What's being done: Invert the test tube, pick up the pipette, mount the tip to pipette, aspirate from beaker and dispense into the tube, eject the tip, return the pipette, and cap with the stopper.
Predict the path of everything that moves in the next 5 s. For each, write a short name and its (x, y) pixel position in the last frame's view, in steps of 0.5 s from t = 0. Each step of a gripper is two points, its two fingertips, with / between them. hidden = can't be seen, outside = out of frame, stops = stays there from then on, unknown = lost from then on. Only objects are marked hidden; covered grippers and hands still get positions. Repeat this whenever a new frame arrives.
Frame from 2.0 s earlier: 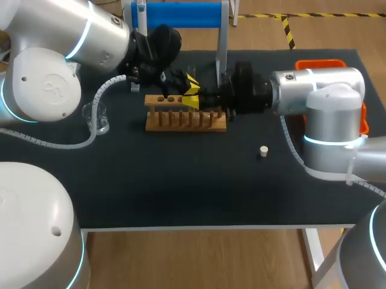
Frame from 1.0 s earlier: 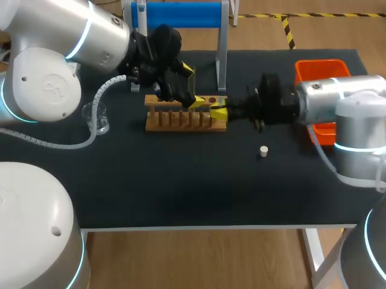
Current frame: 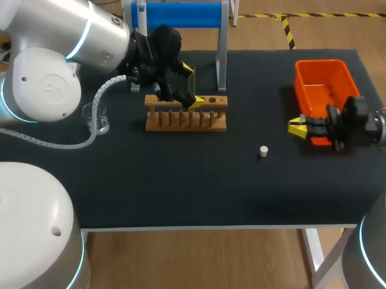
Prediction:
translucent pipette tip: (302, 125) (310, 126) (294, 118) stops
robot's left gripper: (193, 75)/(203, 101) (193, 75)/(203, 101) (193, 75)/(203, 101) (193, 75)/(203, 101) (193, 75)/(203, 101) (155, 63)/(170, 85) (137, 58)/(159, 73) (131, 52)/(159, 62) (132, 43)/(162, 52) (129, 31)/(159, 37) (133, 24)/(163, 28)
robot's right gripper: (287, 127)/(287, 126) (296, 128)/(296, 126) (281, 121)/(281, 119) (278, 119)/(278, 117) stops

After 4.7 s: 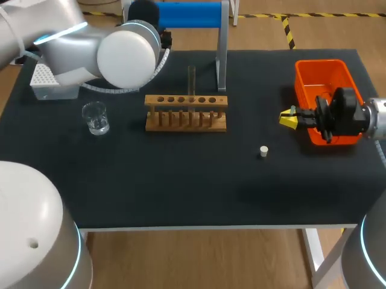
robot's left gripper: (131, 27)/(162, 32) (133, 22)/(162, 25) (134, 19)/(154, 21) (133, 17)/(153, 18) (133, 14)/(152, 15) (135, 15)/(151, 15) (137, 15)/(151, 15) (136, 15)/(150, 15) (136, 16)/(149, 16) (139, 15)/(147, 15) outside

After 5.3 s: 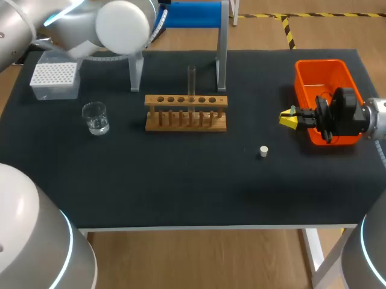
white and blue pipette: hidden (155, 5) (157, 10) (154, 10) (168, 8) (185, 23) (195, 32) (198, 33) (207, 39) (218, 45) (217, 42)
robot's left gripper: outside outside outside outside outside outside/(196, 2) (205, 6)/(206, 12) (205, 5)/(206, 11) (217, 15)/(218, 20) (226, 21)/(228, 28) (226, 18)/(228, 25)

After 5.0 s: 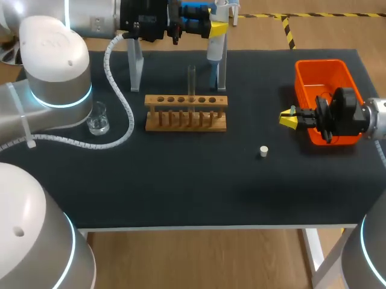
translucent pipette tip: (292, 117) (292, 117) (292, 117) (283, 116) (260, 112) (237, 107) (215, 102) (207, 98) stops
robot's right gripper: (278, 119)/(278, 117) (278, 119)/(278, 117) (278, 119)/(278, 117) (270, 119)/(270, 117) (243, 111)/(243, 110) (216, 106)/(216, 104) (203, 106)/(202, 104) (195, 102)/(195, 100) (195, 99)/(194, 97) (196, 103)/(195, 101) (195, 99)/(195, 98)

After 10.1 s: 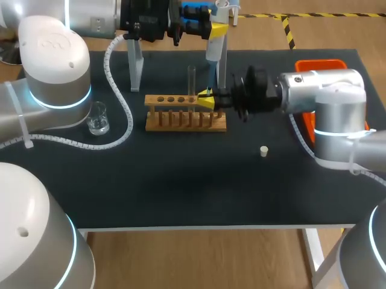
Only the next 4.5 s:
white and blue pipette: (217, 42) (217, 41) (217, 42) (217, 41) (217, 41) (217, 40) (217, 38) (217, 37) stops
translucent pipette tip: (208, 97) (208, 96) (209, 97) (208, 96) (209, 96) (208, 94) (209, 91) (208, 92) (208, 91) (210, 88)
robot's right gripper: (196, 100)/(195, 99) (196, 100)/(195, 98) (196, 100)/(196, 98) (196, 101)/(195, 100) (196, 99)/(196, 97) (196, 97)/(195, 95) (195, 93)/(195, 91) (196, 93)/(195, 92) (195, 93)/(195, 91) (197, 86)/(197, 84)

